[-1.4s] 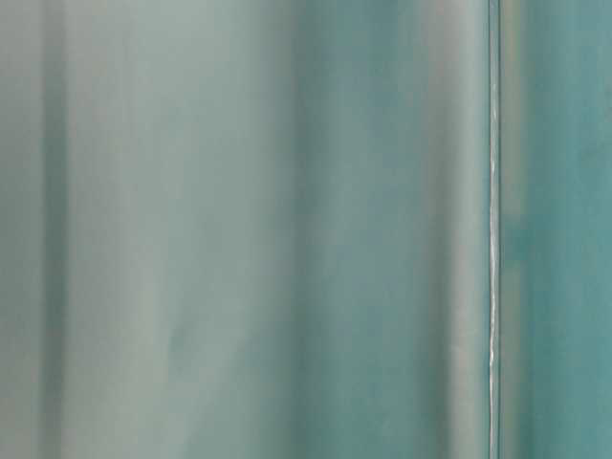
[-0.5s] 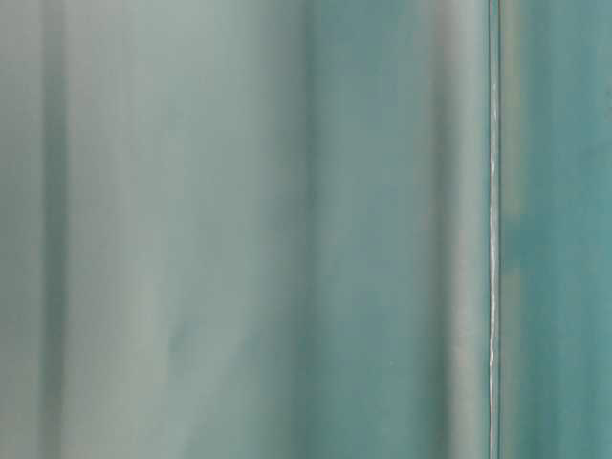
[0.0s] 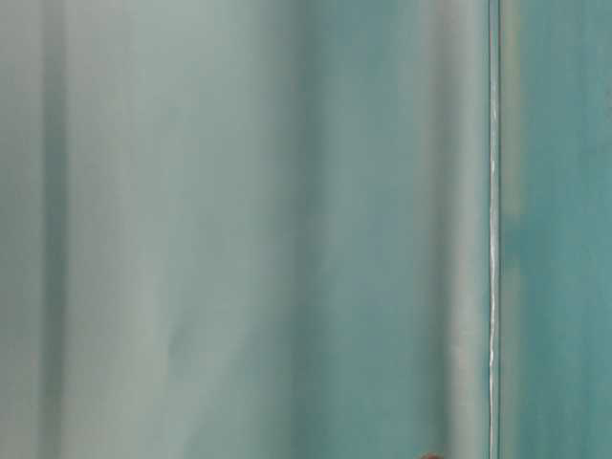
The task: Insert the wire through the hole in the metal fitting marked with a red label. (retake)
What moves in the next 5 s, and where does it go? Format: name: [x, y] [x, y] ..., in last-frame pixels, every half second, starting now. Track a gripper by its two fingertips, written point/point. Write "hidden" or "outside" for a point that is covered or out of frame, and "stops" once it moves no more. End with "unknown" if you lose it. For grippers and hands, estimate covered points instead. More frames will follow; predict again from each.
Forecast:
thin white wire: hidden hidden hidden hidden hidden hidden hidden hidden [535, 107] [514, 104] [542, 101]
left gripper: [430, 456]/[454, 457] [478, 440]/[506, 450] [526, 424]/[558, 442] [574, 408]/[610, 433] [575, 408]/[610, 433] [572, 407]/[610, 431] [569, 405]/[608, 428] [551, 401]/[591, 425] [462, 393]/[484, 412] [464, 421]/[484, 442] [490, 451]/[503, 456]
right gripper: outside outside outside outside outside outside outside outside [532, 100]/[541, 94] [511, 95]/[522, 88] [540, 77]/[550, 70]

